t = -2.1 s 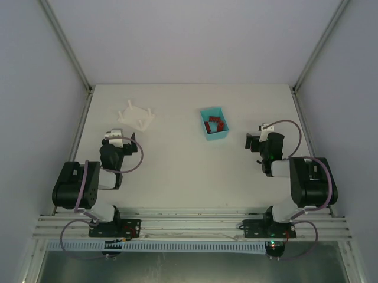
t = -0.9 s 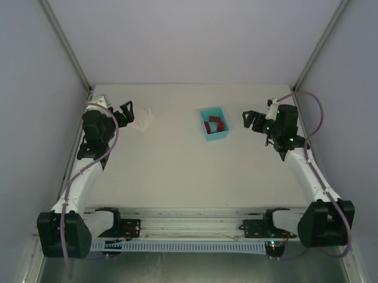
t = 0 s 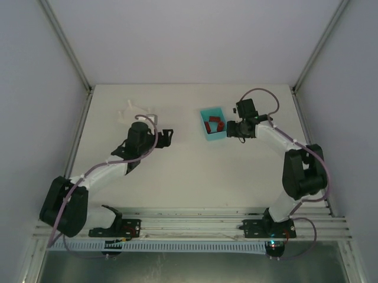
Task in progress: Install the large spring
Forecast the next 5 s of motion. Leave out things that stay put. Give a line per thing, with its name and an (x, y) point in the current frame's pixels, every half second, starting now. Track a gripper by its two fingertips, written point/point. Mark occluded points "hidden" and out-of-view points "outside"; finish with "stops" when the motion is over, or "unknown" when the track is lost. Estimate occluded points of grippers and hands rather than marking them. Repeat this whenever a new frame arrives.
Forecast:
large red spring: (220, 127) (220, 127) (220, 127) (220, 127) hidden hidden hidden hidden hidden (203, 126) (195, 133)
robot's left gripper: (156, 131)/(172, 131) (188, 110)/(198, 113) (213, 110)/(220, 116) (196, 111)/(204, 114) (164, 122)/(180, 124) (157, 124)/(174, 126) (157, 126)/(174, 127) (153, 124)/(173, 125) (164, 121)/(177, 126) (183, 121)/(195, 133) (191, 124)/(198, 134)
robot's right gripper: (226, 131)/(238, 132) (228, 125)/(237, 126) (237, 136)/(252, 139) (223, 122)/(232, 123) (215, 124)/(224, 125) (214, 123)/(224, 125) (215, 123)/(224, 125) (216, 121)/(222, 122) (211, 115)/(217, 115) (202, 121)/(208, 119) (191, 129)/(197, 126)

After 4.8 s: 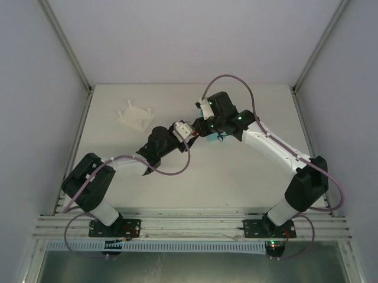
large red spring: (196, 132) (194, 134) (191, 135) (190, 135) (189, 134) hidden hidden (179, 124) (132, 112) (131, 114) (134, 117)
robot's left gripper: (190, 123)/(199, 135) (191, 126)/(198, 135) (189, 124)/(198, 134) (189, 126)/(196, 134) (192, 129)/(196, 134) (190, 128)/(194, 133) (188, 128)/(193, 133) (180, 122)/(185, 126) (132, 110)/(138, 110) (133, 113)/(138, 112) (135, 116)/(140, 115)
robot's right gripper: (193, 127)/(199, 125) (191, 130)/(197, 128) (190, 133)/(195, 130) (188, 133)/(194, 131) (187, 134)/(193, 131) (184, 131)/(190, 130) (183, 132)/(188, 130) (186, 125)/(206, 121) (210, 133)/(231, 130) stops

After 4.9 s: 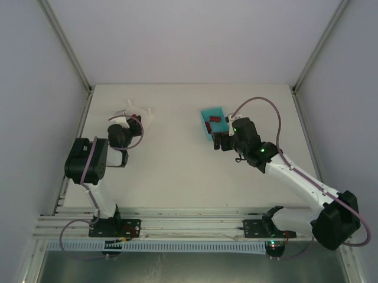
large red spring: (134, 118) (135, 113) (136, 114) (137, 116) (140, 117) hidden hidden hidden (145, 126) stops
robot's left gripper: (135, 117)/(140, 116) (135, 112)/(140, 112) (136, 114)/(141, 113) (137, 115)/(142, 114) (138, 116)/(143, 114) (138, 117)/(146, 116) (137, 117)/(147, 115) (138, 114)/(149, 113) (132, 108)/(152, 106) (138, 124)/(156, 121) (138, 132)/(155, 128)
robot's right gripper: (213, 135)/(234, 132) (213, 135)/(234, 132) (213, 135)/(234, 132) (213, 135)/(234, 132) (214, 135)/(235, 132) (217, 133)/(238, 131) (218, 133)/(238, 131) (217, 134)/(238, 132) (217, 127)/(230, 126) (213, 121)/(220, 117) (211, 121)/(217, 117)

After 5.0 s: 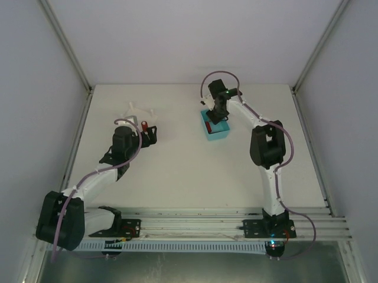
long red spring: (208, 127) (208, 127) (208, 127) hidden hidden hidden hidden (209, 119) (209, 118) (195, 127) (190, 126)
robot's left gripper: (138, 132)/(155, 128) (137, 131)/(155, 127) (137, 131)/(155, 127) (138, 131)/(155, 127) (137, 131)/(155, 126) (136, 131)/(154, 126) (136, 129)/(154, 125) (133, 129)/(152, 123) (157, 113)/(168, 113) (174, 113)/(184, 114) (181, 120)/(190, 120)
robot's right gripper: (211, 121)/(217, 117) (210, 123)/(217, 118) (210, 124)/(216, 119) (207, 124)/(216, 119) (207, 131)/(216, 126) (208, 129)/(213, 127) (206, 123)/(212, 122) (208, 123)/(213, 121) (209, 125)/(214, 122) (194, 134)/(199, 130) (188, 133)/(193, 129)

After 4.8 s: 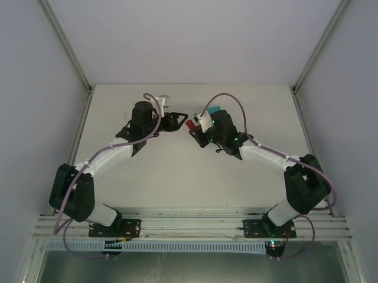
robot's left gripper: (179, 116)/(188, 116) (185, 122)/(192, 122) (187, 123)/(191, 122) (160, 101)/(165, 101) (129, 99)/(135, 98) (125, 93)/(130, 92) (126, 95)/(131, 94) (125, 94)/(131, 94) (125, 95)/(131, 94) (125, 97)/(131, 96) (126, 103)/(134, 102)
robot's right gripper: (189, 133)/(194, 129) (186, 133)/(191, 129) (184, 135)/(194, 128) (194, 138)/(213, 130) (201, 143)/(220, 136) stops

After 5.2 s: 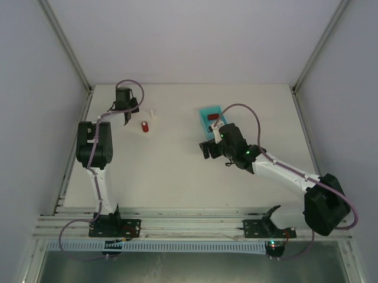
red spring: (213, 117) (213, 117) (213, 117) hidden hidden hidden hidden hidden hidden (209, 127) (197, 147)
robot's left gripper: (125, 104)/(135, 102) (128, 101)/(146, 96) (149, 131)/(167, 130) (151, 138)/(169, 138) (151, 135)/(169, 137) (151, 135)/(169, 137) (151, 134)/(169, 136) (150, 134)/(169, 136) (143, 133)/(163, 132) (145, 129)/(162, 127) (173, 133)/(182, 134)
robot's right gripper: (200, 145)/(219, 137) (211, 123)/(228, 121) (210, 122)/(220, 115) (209, 120)/(215, 112) (208, 122)/(213, 114) (208, 125)/(214, 118) (211, 127)/(217, 121) (213, 126)/(217, 122) (215, 121)/(220, 117) (207, 133)/(212, 129) (194, 152)/(198, 148)

